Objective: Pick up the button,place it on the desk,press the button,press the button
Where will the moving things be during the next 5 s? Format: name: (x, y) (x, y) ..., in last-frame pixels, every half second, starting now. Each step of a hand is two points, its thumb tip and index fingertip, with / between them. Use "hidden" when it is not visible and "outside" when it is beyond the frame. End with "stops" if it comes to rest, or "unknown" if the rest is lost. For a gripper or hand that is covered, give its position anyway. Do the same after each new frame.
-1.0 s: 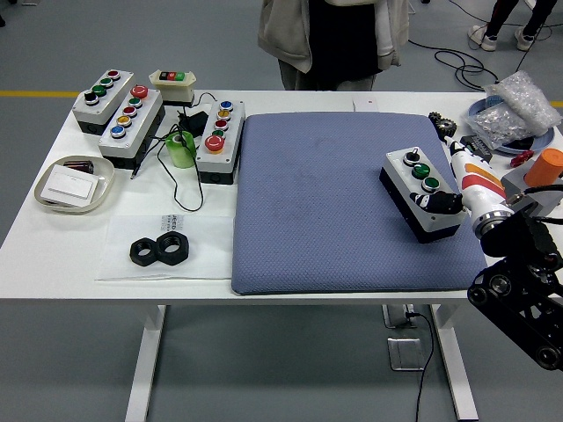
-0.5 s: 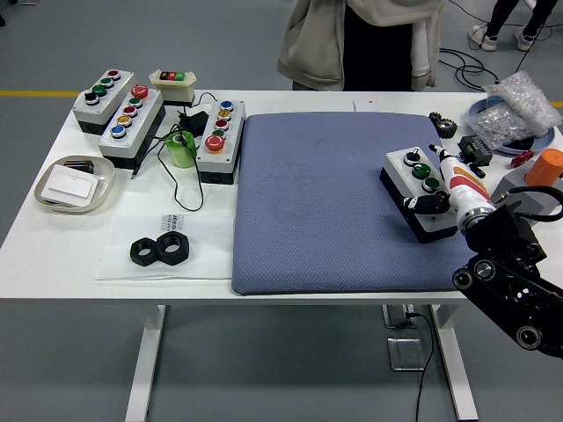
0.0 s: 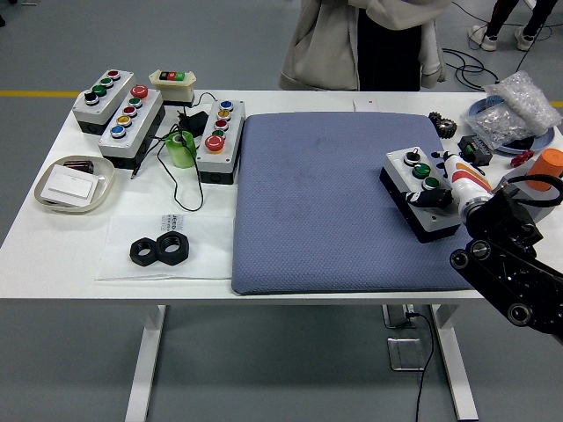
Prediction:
grey four-button control box: (422, 194) (424, 193) (405, 199) (363, 215) (345, 221) (351, 224) (354, 221) (357, 218) stops
robot hand: (402, 195)/(432, 154) (407, 198)/(431, 161) (392, 209)/(406, 167) (361, 233)/(352, 184) (349, 239)/(331, 193) (356, 240)/(337, 194) (362, 236)/(337, 177) (371, 225)/(345, 164) (377, 203)/(362, 134) (387, 189)/(382, 159) (390, 212)/(384, 197)

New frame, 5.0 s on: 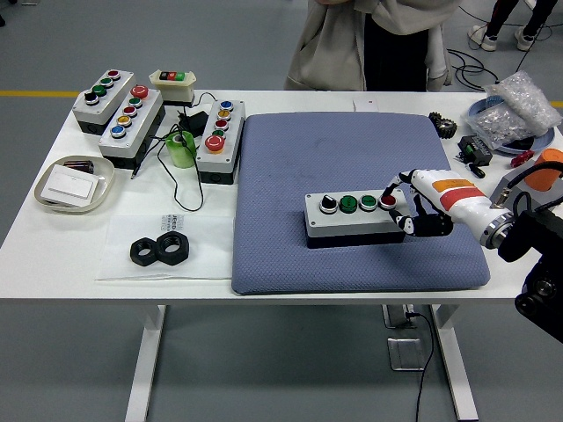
robot hand: (390, 212)/(384, 197) (393, 217)/(390, 199) (391, 222)/(390, 200) (387, 210)/(383, 191) (372, 215)/(368, 192) (370, 227)/(369, 198) (372, 218)/(369, 193) (399, 165)/(403, 133) (489, 130)/(483, 102) (528, 116)/(515, 112) (525, 115)/(513, 126)
human hand: outside outside (328, 1)/(318, 4) (328, 1)/(318, 5) (317, 1)/(307, 4) outside outside outside outside outside (340, 134)/(325, 134)

